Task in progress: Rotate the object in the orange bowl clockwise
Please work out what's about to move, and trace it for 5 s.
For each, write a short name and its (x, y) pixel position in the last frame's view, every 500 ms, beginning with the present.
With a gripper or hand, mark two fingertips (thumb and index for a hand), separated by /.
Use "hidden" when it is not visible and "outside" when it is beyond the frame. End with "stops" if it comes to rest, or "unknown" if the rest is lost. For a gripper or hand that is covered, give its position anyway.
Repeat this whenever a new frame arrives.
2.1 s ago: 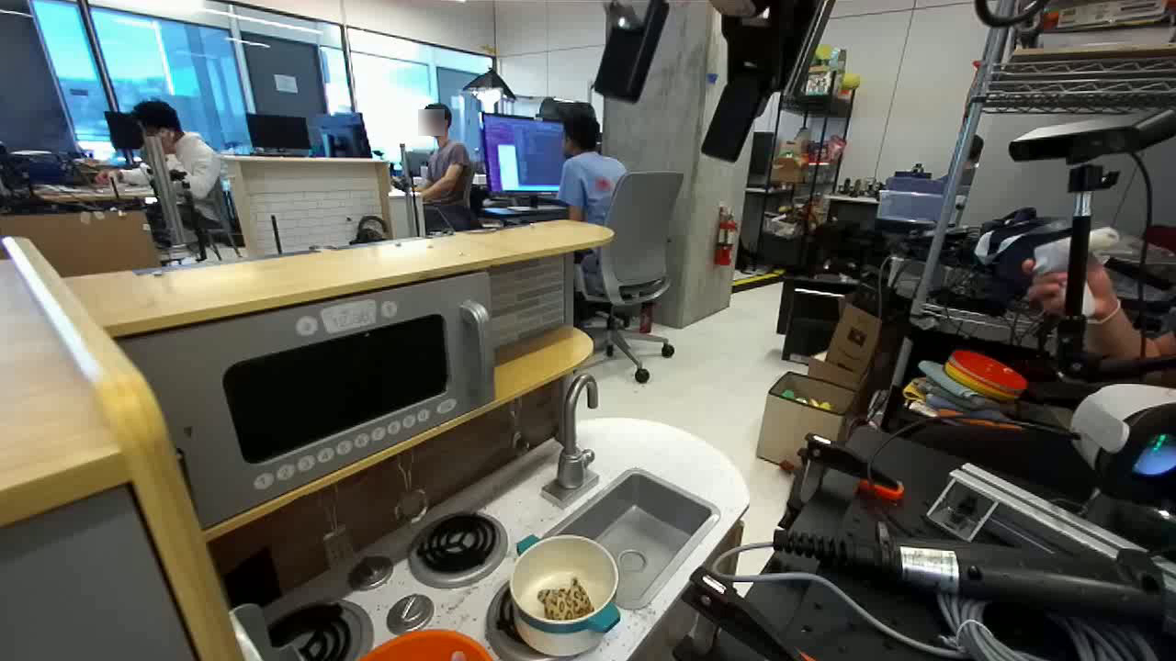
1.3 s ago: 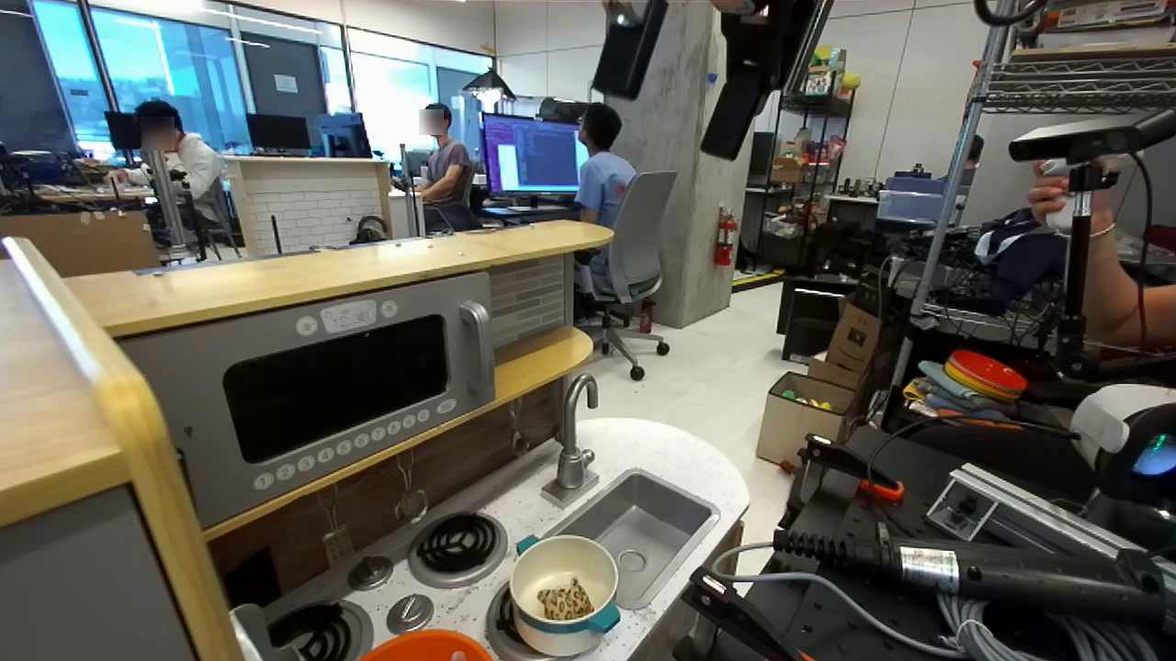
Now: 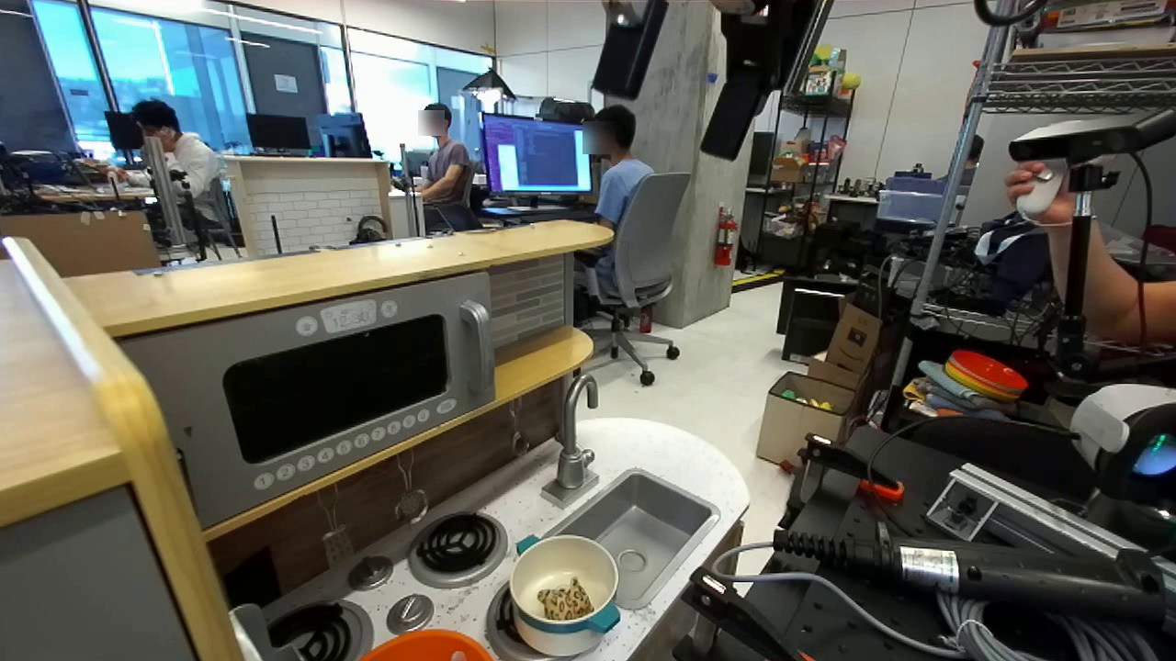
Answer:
operator's hand: (1038, 165)/(1011, 174) (1038, 130)/(1009, 132) (1012, 132)/(985, 132) (968, 178)/(939, 178) (928, 237)/(902, 233) (892, 286)/(865, 282) (854, 338)/(830, 330) (831, 370)/(807, 364) (818, 391)/(792, 387) (810, 415)/(784, 414) (803, 422)/(779, 424)
gripper: (714, 152)/(621, 98) (714, 152)/(621, 98) (714, 152)/(621, 98) (709, 155)/(616, 104) (648, 246)/(556, 229) (617, 389)/(531, 409) (571, 479)/(485, 512) (528, 571)/(444, 619) (488, 631)/outside (471, 659)/outside outside

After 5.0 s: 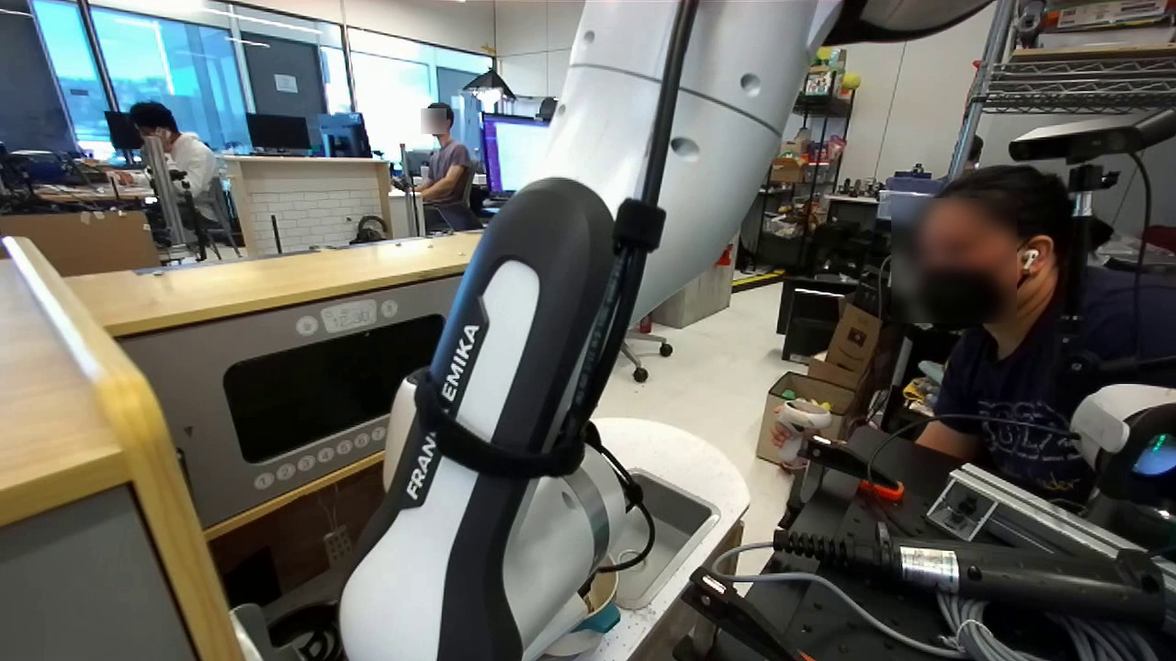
operator's hand: (803, 422)/(779, 424) (807, 409)/(782, 414) (810, 393)/(785, 399) (816, 378)/(789, 385) (824, 376)/(795, 394) (814, 373)/(784, 396) (810, 380)/(781, 404) (810, 391)/(781, 414) (811, 395)/(782, 419) (824, 372)/(795, 390) (875, 343)/(846, 352)

